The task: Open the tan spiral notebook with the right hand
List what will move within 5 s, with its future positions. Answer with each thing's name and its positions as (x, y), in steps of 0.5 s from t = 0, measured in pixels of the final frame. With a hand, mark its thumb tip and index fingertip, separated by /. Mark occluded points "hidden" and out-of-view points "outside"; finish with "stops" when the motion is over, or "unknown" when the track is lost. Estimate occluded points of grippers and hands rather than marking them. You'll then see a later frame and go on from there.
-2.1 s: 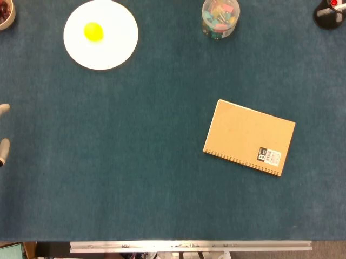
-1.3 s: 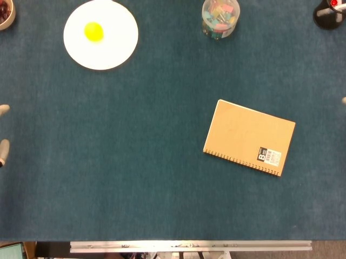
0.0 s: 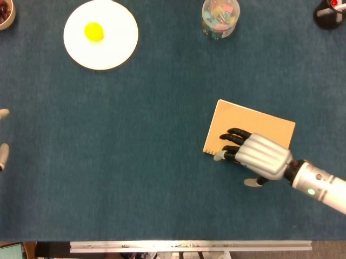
tan spiral notebook: (249, 138) (249, 138) (253, 134) (256, 132) (256, 132) (256, 132) (256, 132) (251, 128) (242, 122) (238, 121) (238, 121)
left robot hand: (5, 145)/(8, 112) (1, 146)/(2, 112) (0, 148)/(0, 113) (0, 148)/(0, 114) (0, 147)/(0, 113) (1, 146)/(2, 112) (0, 149)/(0, 114) outside outside outside outside
right robot hand: (245, 182)/(215, 158) (235, 181)/(204, 160) (235, 172)/(206, 150) (253, 163)/(223, 136) (282, 155)/(249, 124) (297, 163)/(261, 129) (288, 163)/(251, 131) (279, 162)/(243, 128) (264, 160)/(228, 125) (250, 157)/(214, 122) (230, 150)/(193, 114)

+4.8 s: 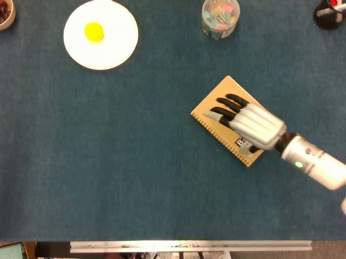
tan spiral notebook: (238, 121) (238, 121) (238, 121) (260, 120) (272, 119) (272, 119) (272, 119) (271, 119) (255, 116) (245, 115) (243, 115)
right robot hand: (241, 150)/(204, 113) (215, 150)/(176, 116) (220, 149)/(182, 115) (243, 140)/(209, 101) (273, 132)/(242, 89) (316, 132)/(286, 90) (322, 130)/(290, 91) (314, 137)/(276, 101) (287, 145)/(249, 113) (273, 149)/(236, 118) (277, 141)/(251, 115)

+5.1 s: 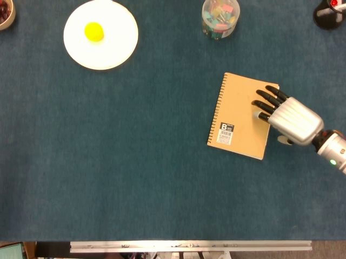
tan spiral notebook: (243, 115) (243, 115) (243, 115) (237, 113) (231, 110) (227, 108) (244, 112) (277, 121) (272, 119) (262, 120) (257, 121)
right robot hand: (278, 139)/(255, 114) (274, 132)/(255, 111) (272, 130)/(253, 110) (264, 125)/(248, 108) (256, 119)/(244, 106) (249, 113)/(239, 101) (267, 115)/(256, 102) (293, 118)/(284, 108) (249, 113)/(237, 107) (226, 114)/(215, 109) (219, 114)/(195, 99)

